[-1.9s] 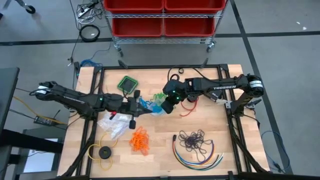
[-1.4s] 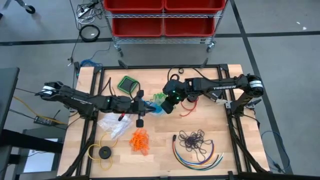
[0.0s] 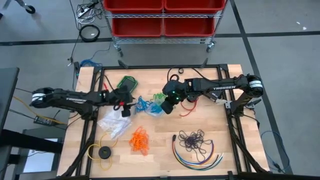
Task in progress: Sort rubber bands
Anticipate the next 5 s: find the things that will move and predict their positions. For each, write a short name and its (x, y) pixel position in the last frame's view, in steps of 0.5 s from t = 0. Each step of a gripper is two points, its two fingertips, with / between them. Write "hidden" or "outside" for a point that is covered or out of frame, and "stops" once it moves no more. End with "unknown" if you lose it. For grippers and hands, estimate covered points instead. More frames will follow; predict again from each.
blue rubber band: (139, 107) (139, 107) (140, 108) (141, 111) (146, 112) (153, 109) (155, 106) (157, 109) stops
robot's left gripper: (136, 99)/(136, 104) (136, 105)/(137, 110) (139, 106)/(139, 106) (142, 105)/(142, 105) (147, 106)/(147, 106) (156, 107)/(156, 107) (156, 97)/(156, 98) (148, 100)/(148, 105) (138, 108)/(139, 111) (137, 111)/(137, 112) (142, 111)/(142, 112)

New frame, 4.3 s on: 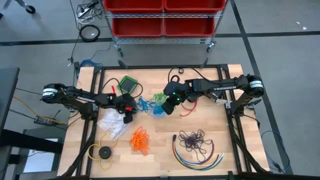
blue rubber band: (138, 111) (140, 112) (141, 113) (141, 113) (141, 114) (149, 124) (154, 118) (157, 112) stops
robot's left gripper: (136, 110)/(136, 113) (142, 111)/(142, 111) (137, 113)/(136, 115) (137, 111)/(137, 116) (140, 116)/(140, 117) (146, 122)/(145, 122) (152, 115)/(152, 115) (158, 109)/(158, 109) (158, 108)/(158, 110) (150, 101)/(150, 108) (141, 101)/(142, 106)

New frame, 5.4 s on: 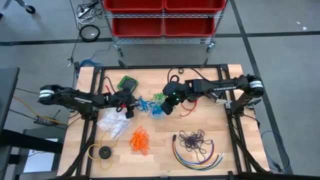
blue rubber band: (142, 101) (142, 101) (142, 101) (146, 104) (151, 107) (156, 112) stops
robot's left gripper: (139, 101)/(139, 105) (140, 101)/(140, 103) (142, 100)/(142, 100) (146, 98)/(146, 98) (151, 104)/(151, 104) (157, 108)/(157, 108) (157, 108)/(156, 114) (147, 102)/(147, 109) (140, 100)/(140, 107) stops

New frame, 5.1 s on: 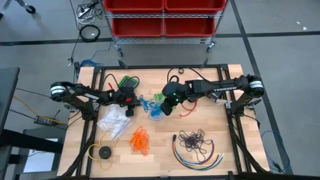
blue rubber band: (143, 105) (144, 105) (147, 113) (157, 115) stops
blue rubber band: (142, 100) (142, 100) (142, 100) hidden hidden hidden (142, 100) (142, 100) (142, 101) (142, 104) (142, 108)
robot's left gripper: (139, 103)/(139, 106) (141, 108)/(141, 108) (144, 115)/(144, 115) (158, 118)/(158, 118) (157, 110)/(157, 110) (157, 112)/(156, 117) (147, 106)/(146, 113) (139, 103)/(139, 108) (142, 103)/(142, 108) (141, 103)/(141, 104) (141, 112)/(141, 112)

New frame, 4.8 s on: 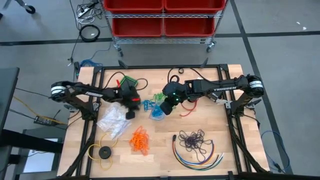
blue rubber band: (140, 107) (145, 111) (149, 114) (153, 116) (155, 114) stops
robot's left gripper: (139, 110)/(139, 110) (143, 109)/(143, 109) (146, 113)/(146, 113) (158, 117)/(158, 117) (160, 111)/(158, 116) (157, 109)/(156, 116) (143, 106)/(142, 113) (136, 109)/(135, 115) (138, 111)/(137, 116) (141, 113)/(141, 113) (146, 113)/(146, 114)

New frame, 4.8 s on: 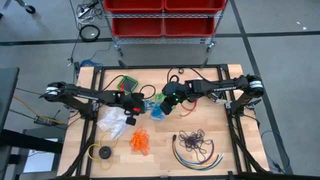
blue rubber band: (157, 114) (157, 114) (157, 114) (157, 115) (157, 116) (160, 115) (163, 114) stops
robot's left gripper: (144, 113)/(144, 113) (152, 123)/(152, 123) (160, 127)/(160, 127) (162, 118)/(161, 119) (164, 114)/(161, 119) (152, 108)/(150, 113) (144, 104)/(144, 109) (146, 102)/(146, 106) (151, 103)/(151, 104) (148, 102)/(148, 102) (151, 106)/(151, 106)
robot's right gripper: (162, 104)/(162, 104) (161, 104)/(161, 104) (161, 104)/(161, 104) (162, 105)/(162, 105) (162, 105)/(162, 105) (163, 105)/(163, 105) (168, 102)/(168, 102) (168, 97)/(168, 97) (167, 100)/(167, 100) stops

